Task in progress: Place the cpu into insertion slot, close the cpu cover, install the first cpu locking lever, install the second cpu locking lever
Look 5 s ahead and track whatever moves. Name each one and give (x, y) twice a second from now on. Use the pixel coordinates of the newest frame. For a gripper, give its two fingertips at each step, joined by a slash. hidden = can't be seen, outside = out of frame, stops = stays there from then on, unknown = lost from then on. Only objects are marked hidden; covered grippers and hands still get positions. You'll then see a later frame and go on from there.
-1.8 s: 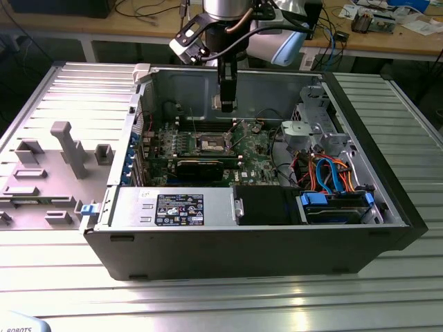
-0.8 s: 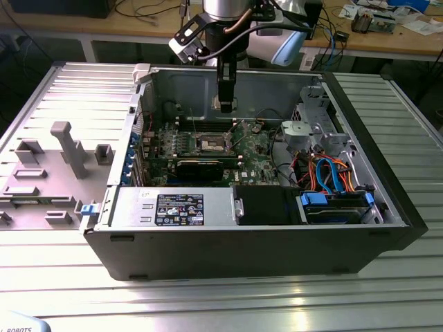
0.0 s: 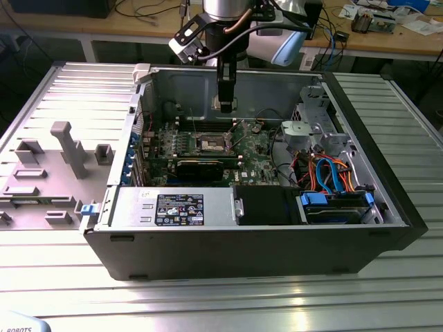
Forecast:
silver CPU chip: (224, 103) (224, 106) (224, 108) (224, 111) (224, 111) (224, 112) (223, 113) stops
gripper: (226, 112)/(226, 99) (226, 113)/(226, 100) (225, 118)/(226, 104) (225, 119)/(226, 106) (225, 120)/(226, 107) (225, 121)/(225, 107) (225, 122)/(225, 109) stops

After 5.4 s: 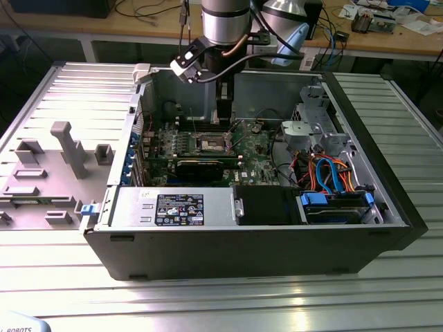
silver CPU chip: (223, 117) (223, 117) (223, 118) (223, 118) (222, 120) (221, 122) (221, 124) (220, 126) (220, 128) (219, 130) (219, 131)
gripper: (224, 126)/(225, 113) (224, 126)/(225, 113) (224, 126)/(225, 113) (224, 126)/(225, 113) (224, 128)/(225, 114) (223, 131)/(223, 117) (223, 132)/(222, 118) (223, 132)/(222, 118) (222, 138)/(221, 125) stops

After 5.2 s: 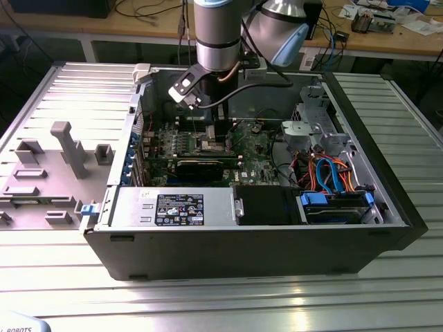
silver CPU chip: (217, 133) (217, 137) (217, 137) (217, 137) (217, 137) (216, 137) (216, 138) (215, 139) stops
gripper: (219, 141)/(218, 128) (218, 145)/(217, 132) (218, 145)/(217, 132) (218, 145)/(217, 132) (218, 145)/(216, 132) (217, 145)/(216, 132) (216, 147)/(215, 134) (215, 148)/(214, 135) stops

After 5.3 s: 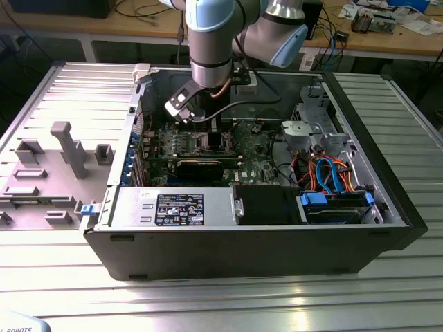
gripper: (214, 150)/(213, 137) (214, 151)/(213, 138) (214, 151)/(213, 138) (214, 151)/(213, 137) (214, 152)/(213, 137) (214, 150)/(213, 135) (214, 144)/(213, 129) (214, 139)/(213, 132) stops

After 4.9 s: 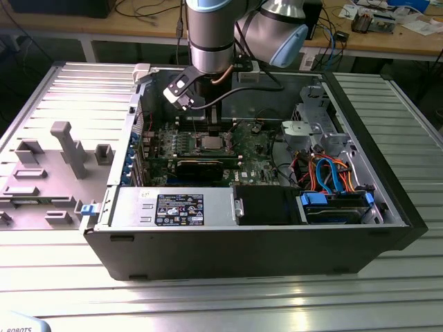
gripper: (214, 135)/(214, 135) (214, 135)/(214, 135) (212, 136)/(212, 135) (210, 136)/(210, 135) (209, 136)/(209, 135) (209, 134)/(209, 134) (209, 131)/(209, 130) (210, 126)/(210, 126) stops

